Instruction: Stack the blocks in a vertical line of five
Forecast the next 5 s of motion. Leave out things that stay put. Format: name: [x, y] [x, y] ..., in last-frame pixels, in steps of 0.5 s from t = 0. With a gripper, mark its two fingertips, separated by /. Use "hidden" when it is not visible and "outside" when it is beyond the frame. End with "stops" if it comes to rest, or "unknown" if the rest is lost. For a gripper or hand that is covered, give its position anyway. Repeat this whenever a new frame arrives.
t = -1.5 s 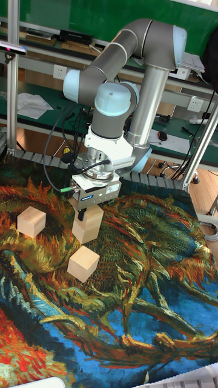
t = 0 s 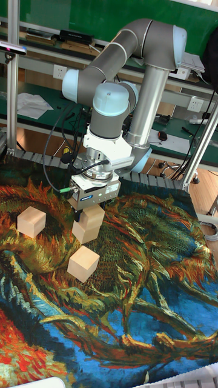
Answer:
parallel gripper: [77, 221]/[103, 208] [81, 221]/[108, 210] [85, 220]/[112, 211] [89, 220]/[117, 212] [99, 224]/[127, 215] [107, 226]/[134, 217] [105, 222]/[132, 213] [103, 220]/[129, 211] [102, 221]/[126, 212] [101, 221]/[124, 214] [97, 222]/[118, 215]

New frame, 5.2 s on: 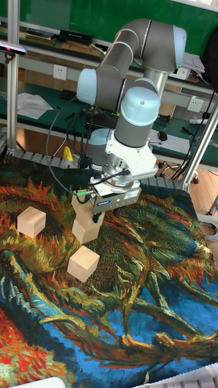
parallel gripper: [95, 222]/[116, 216] [92, 223]/[113, 217] [91, 223]/[111, 217] [90, 222]/[111, 217] [90, 223]/[112, 217] [93, 225]/[118, 216] [97, 225]/[123, 215] [100, 223]/[127, 213] [104, 220]/[130, 211] stops

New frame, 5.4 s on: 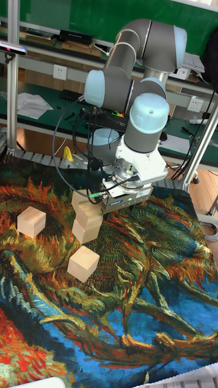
parallel gripper: [106, 220]/[132, 211] [107, 216]/[132, 206] [108, 211]/[132, 202] [107, 209]/[131, 200] [103, 209]/[127, 200] [99, 209]/[123, 200] [99, 210]/[123, 201] [99, 210]/[123, 201] [101, 212]/[124, 202] [103, 213]/[127, 204] [105, 215]/[129, 205]

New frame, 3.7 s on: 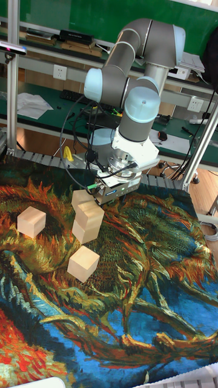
parallel gripper: [99, 210]/[123, 201] [101, 212]/[125, 203] [104, 214]/[128, 204] [106, 216]/[129, 205] [106, 217]/[130, 207] [106, 217]/[130, 208] [106, 218]/[130, 209] [105, 218]/[130, 210] [105, 220]/[130, 213] [106, 220]/[131, 213] [108, 220]/[133, 213]

